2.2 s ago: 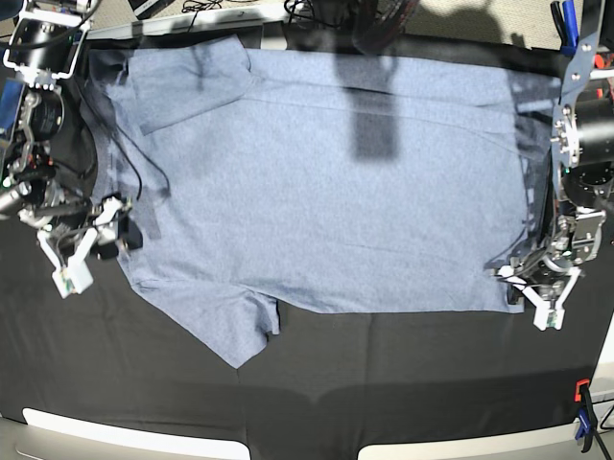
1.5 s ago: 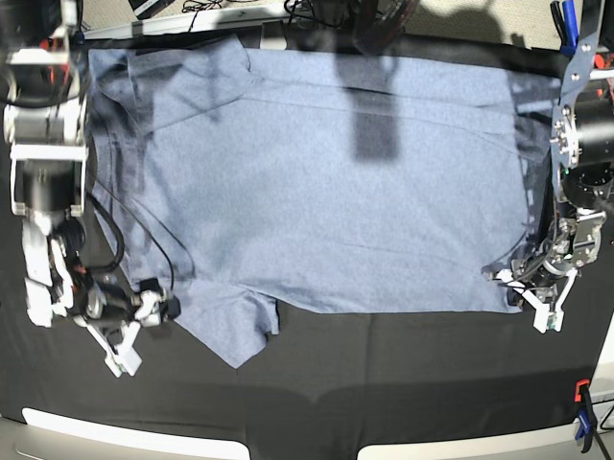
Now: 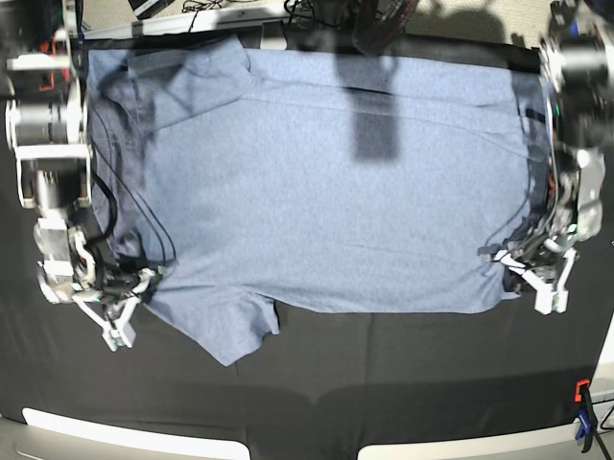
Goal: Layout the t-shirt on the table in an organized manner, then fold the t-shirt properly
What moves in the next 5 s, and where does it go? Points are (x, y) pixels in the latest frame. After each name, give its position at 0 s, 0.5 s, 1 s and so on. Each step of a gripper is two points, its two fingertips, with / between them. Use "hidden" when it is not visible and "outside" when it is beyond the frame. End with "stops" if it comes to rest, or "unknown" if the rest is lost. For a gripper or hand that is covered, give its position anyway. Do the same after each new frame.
blue t-shirt: (305, 182) (307, 176) (314, 161) (313, 137) (311, 132) stops
robot's left gripper: (515, 287)/(514, 287) (531, 274)/(530, 274) (555, 248)/(554, 248) (549, 204)/(548, 204) (545, 190)/(544, 190) (548, 183)/(547, 183) (578, 193)/(554, 192) (567, 195)/(543, 194) stops
robot's right gripper: (141, 298)/(140, 298) (111, 309)/(110, 309) (104, 250)/(103, 251) (105, 183)/(104, 183) (103, 156)/(102, 156) (106, 148)/(101, 149) (106, 197)/(87, 202) (162, 233)/(145, 236) (192, 213)/(175, 217) (187, 229)/(185, 229) (200, 187)/(199, 188)

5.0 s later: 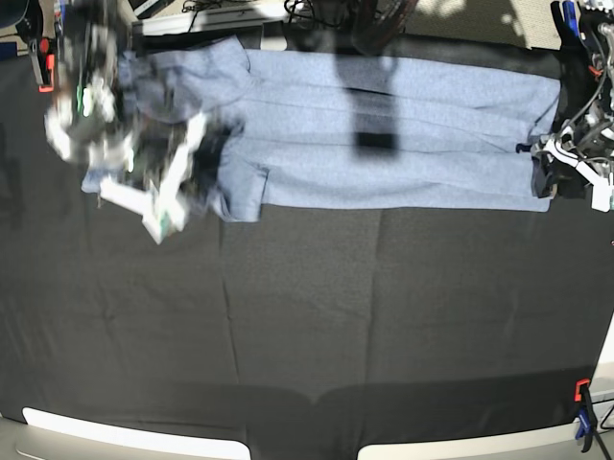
blue t-shirt: (313, 129) (314, 128) (314, 128) (314, 128) (314, 128) (314, 128) (329, 129) (346, 130) (351, 131) (311, 129) (307, 129)
robot's left gripper: (567, 194)/(543, 194) (567, 194)/(543, 193) (567, 193)/(543, 193) (590, 175)/(567, 177) (561, 160)/(542, 162) (543, 151)/(526, 153) (524, 139)/(523, 139) (576, 157)/(574, 157) (551, 168)/(549, 168) (410, 163)/(407, 162) (370, 168)/(367, 167)
robot's right gripper: (200, 187)/(199, 188) (216, 108)/(214, 109) (267, 109)/(242, 133) (178, 163)/(151, 177) (176, 156)/(150, 167) (176, 156)/(150, 167) (176, 157)/(150, 167) (174, 177)/(148, 188) (173, 191)/(147, 202) (178, 191)/(152, 201) (178, 190)/(152, 200)

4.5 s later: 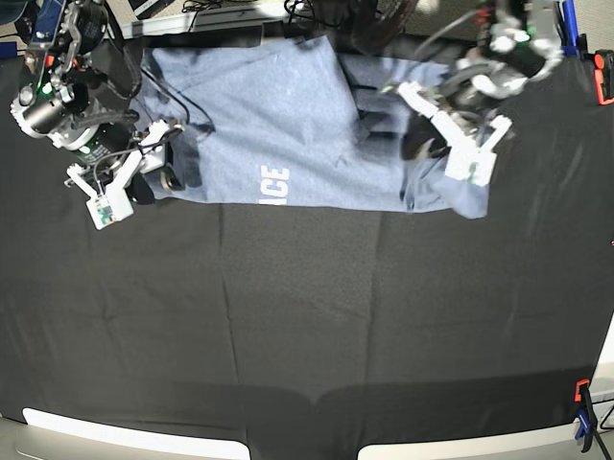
robot's left gripper: (410, 163)/(407, 162) (370, 168)/(367, 167) (347, 176)/(318, 165) (410, 204)/(380, 194) (398, 161)/(398, 161) (353, 184)/(353, 184) (370, 199)/(370, 199) (405, 175)/(383, 163) (405, 174)/(384, 162) (410, 172)/(389, 159) (520, 171)/(499, 164)
robot's right gripper: (178, 191)/(152, 201) (178, 190)/(152, 200) (178, 190)/(152, 200) (178, 190)/(152, 200) (178, 190)/(152, 200) (178, 188)/(152, 198) (147, 180)/(122, 189) (108, 135)/(88, 134) (171, 135)/(152, 134) (183, 130)/(182, 130) (207, 185)/(206, 186)

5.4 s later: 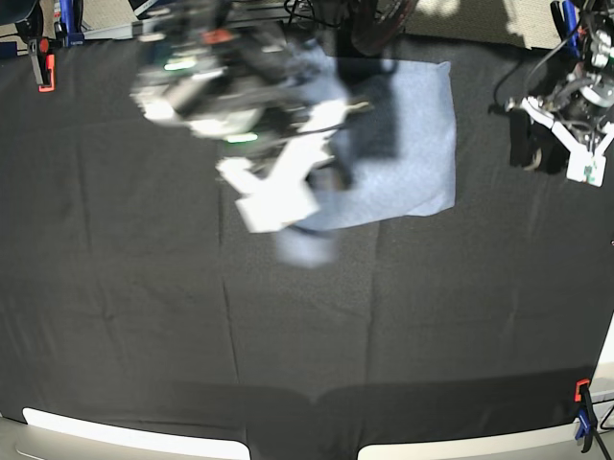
blue t-shirt: (361, 146) (382, 142) (396, 140) (394, 140) (396, 139) (398, 137) (399, 136) (399, 139) (403, 149) (413, 169) (411, 165)
robot's left gripper: (547, 170)/(527, 165) (556, 160)/(536, 155) (556, 160)/(536, 155) (554, 162)/(534, 157) (554, 159)/(534, 154) (554, 159)/(534, 154) (486, 134)/(485, 134) (426, 66)/(426, 66) (445, 132)/(445, 132) (514, 191)/(514, 191) (498, 154)/(498, 154)
robot's right gripper: (362, 194)/(360, 195) (447, 179)/(445, 180) (530, 141)/(514, 165) (425, 204)/(398, 224) (411, 172)/(388, 186) (500, 91)/(488, 117) (364, 244)/(363, 245) (363, 240)/(362, 241) (361, 227)/(360, 228) (348, 166)/(348, 167) (302, 208)/(302, 209)

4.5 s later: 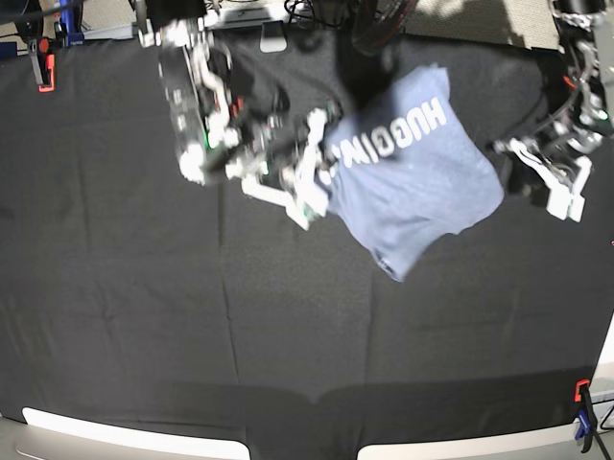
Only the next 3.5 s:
blue t-shirt: (413, 171) (411, 164) (408, 158) (425, 163) stops
robot's left gripper: (516, 193)/(516, 193) (495, 152)/(495, 152) (484, 189)/(484, 189) (520, 174)/(520, 174) (517, 62)/(517, 62) outside outside outside
robot's right gripper: (349, 161)/(348, 162) (299, 204)/(299, 205) (347, 125)/(347, 125) (319, 134)/(318, 134) (224, 71)/(223, 72) outside outside outside

